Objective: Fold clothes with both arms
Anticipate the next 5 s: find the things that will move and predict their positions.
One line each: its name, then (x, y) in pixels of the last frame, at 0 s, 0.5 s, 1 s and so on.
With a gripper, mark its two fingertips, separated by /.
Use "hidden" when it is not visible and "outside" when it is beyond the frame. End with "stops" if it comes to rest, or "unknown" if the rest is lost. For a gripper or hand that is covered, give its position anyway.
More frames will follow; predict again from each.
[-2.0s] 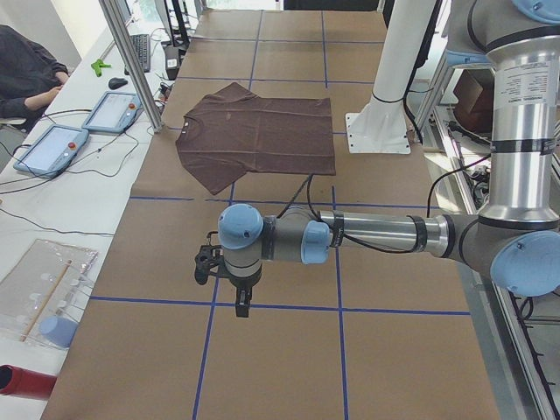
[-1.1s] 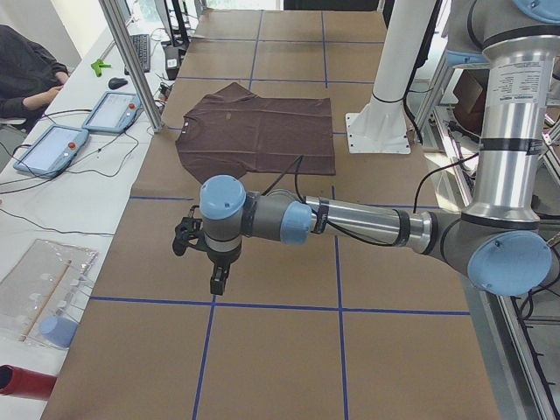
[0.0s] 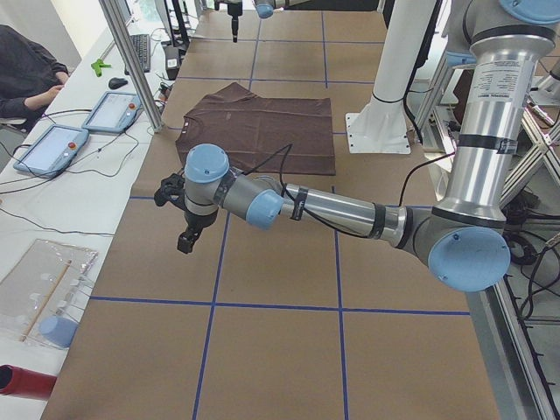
robot's left gripper: (188, 249)/(206, 225) (186, 248)/(204, 223) (186, 247)/(204, 223) (186, 247)/(203, 223) (186, 247)/(203, 222) (185, 246)/(202, 221) (183, 246)/(201, 221) (180, 243)/(198, 219) (179, 240)/(197, 216) (178, 238)/(196, 214) (178, 217)/(193, 194)
robot's right gripper: (234, 50)/(234, 43) (228, 77)/(230, 68) (230, 84)/(231, 76) (233, 88)/(234, 79) (234, 89)/(235, 81) (235, 88)/(235, 85) (230, 87)/(231, 86) (224, 86)/(224, 85) (222, 96)/(222, 95) (224, 102)/(223, 100) (223, 96)/(224, 89)

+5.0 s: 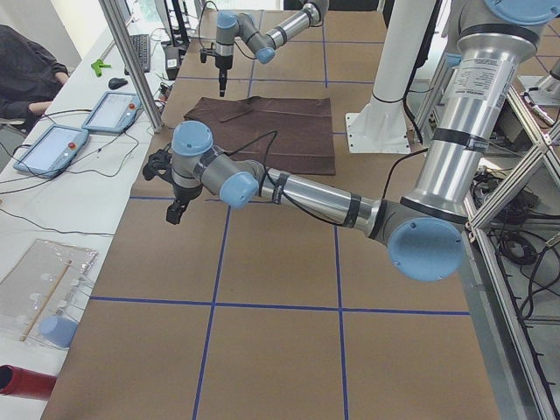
robot's left gripper: (179, 215)/(193, 193) (203, 187)/(209, 168) (209, 190)/(212, 172) (212, 195)/(214, 177) (215, 196)/(218, 179) (216, 198)/(218, 182) (215, 197)/(217, 184) (214, 194)/(216, 185) (215, 186)/(215, 185) (211, 159)/(211, 158) (216, 139)/(216, 139)
robot's right gripper: (223, 96)/(224, 88) (234, 79)/(237, 71) (241, 68)/(243, 60) (241, 69)/(244, 61) stops

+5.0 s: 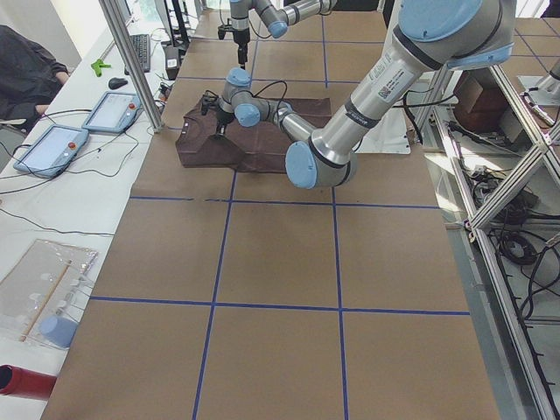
robot's left gripper: (216, 139)/(216, 139) (221, 135)/(221, 134) (220, 137)/(221, 130) (226, 136)/(228, 121) (242, 143)/(246, 127) (251, 147)/(255, 132) (252, 148)/(256, 132) (252, 148)/(256, 132) (252, 147)/(256, 132) (253, 150)/(257, 134) (282, 162)/(281, 145)
robot's right gripper: (244, 72)/(246, 64) (244, 72)/(246, 64) (245, 73)/(247, 65) (251, 77)/(253, 68) (282, 87)/(285, 77) (316, 102)/(319, 93) (326, 106)/(328, 96) (327, 106)/(329, 96) (328, 104)/(329, 101) (326, 101)/(326, 100) (323, 98)/(323, 98)

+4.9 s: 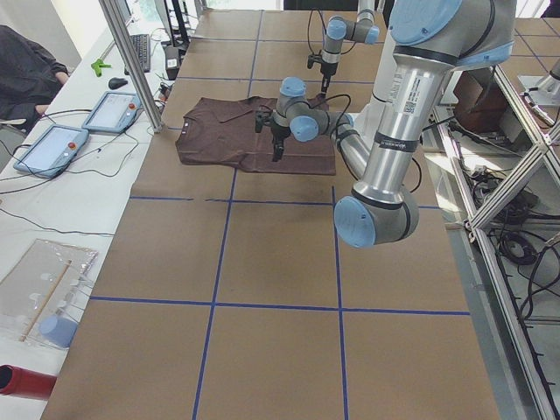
dark brown T-shirt: (255, 135) (256, 135) (256, 135) (256, 135) (256, 135) (257, 135) (257, 134) (261, 132) (273, 129) (288, 127) (274, 130)
robot's left gripper: (271, 160)/(271, 144) (315, 168)/(309, 152) (330, 174)/(323, 160) (337, 178)/(330, 164) (337, 178)/(331, 166) (335, 177)/(332, 169) (333, 173)/(333, 172) (335, 160)/(335, 159) (352, 138)/(352, 138) (359, 126)/(359, 126) (328, 123)/(328, 122)
robot's right gripper: (323, 99)/(324, 98) (323, 97)/(323, 97) (321, 97)/(321, 96) (320, 96)/(321, 96) (320, 96)/(320, 96) (319, 95)/(319, 95) (318, 94)/(318, 94) (318, 86)/(318, 86) (337, 73)/(337, 73) (339, 68)/(339, 68) (307, 68)/(307, 67)

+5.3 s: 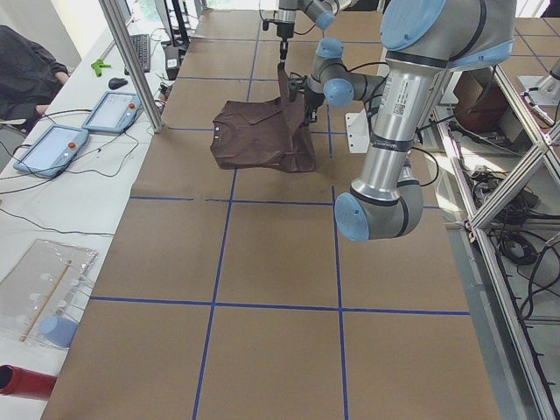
dark brown T-shirt: (266, 132) (257, 132) (254, 133) stops
robot's left gripper: (306, 126)/(306, 125) (273, 137)/(273, 137) (245, 153)/(245, 152) (231, 152)/(231, 152) (226, 155)/(226, 155) (225, 156)/(225, 155) (225, 160)/(225, 149) (226, 153)/(227, 137) (228, 148)/(229, 132) stops
robot's right gripper: (284, 69)/(284, 69) (257, 73)/(257, 73) (241, 79)/(241, 79) (233, 83)/(233, 83) (229, 87)/(229, 87) (229, 87)/(229, 87) (228, 88)/(231, 84) (253, 89)/(256, 83) (274, 97)/(277, 90) (280, 103)/(282, 95) (281, 103)/(282, 99)

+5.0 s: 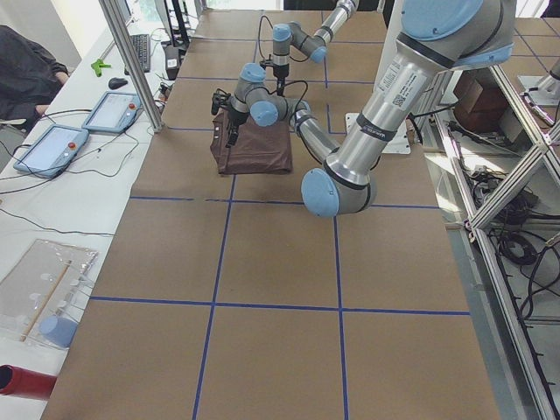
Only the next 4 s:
dark brown T-shirt: (252, 136) (257, 133) (264, 128) (279, 122) (294, 116) (305, 112) stops
robot's left gripper: (228, 147)/(229, 131) (228, 148)/(229, 132) (231, 147)/(232, 131) (236, 145)/(237, 129) (267, 147)/(265, 131) (309, 152)/(302, 137) (314, 151)/(308, 139) (310, 147)/(309, 145) (304, 146)/(304, 146)
robot's right gripper: (281, 103)/(282, 99) (284, 99)/(284, 99) (313, 90)/(313, 90) (352, 82)/(352, 81) (342, 81)/(342, 75) (318, 74)/(319, 70) (313, 72)/(315, 69) stops

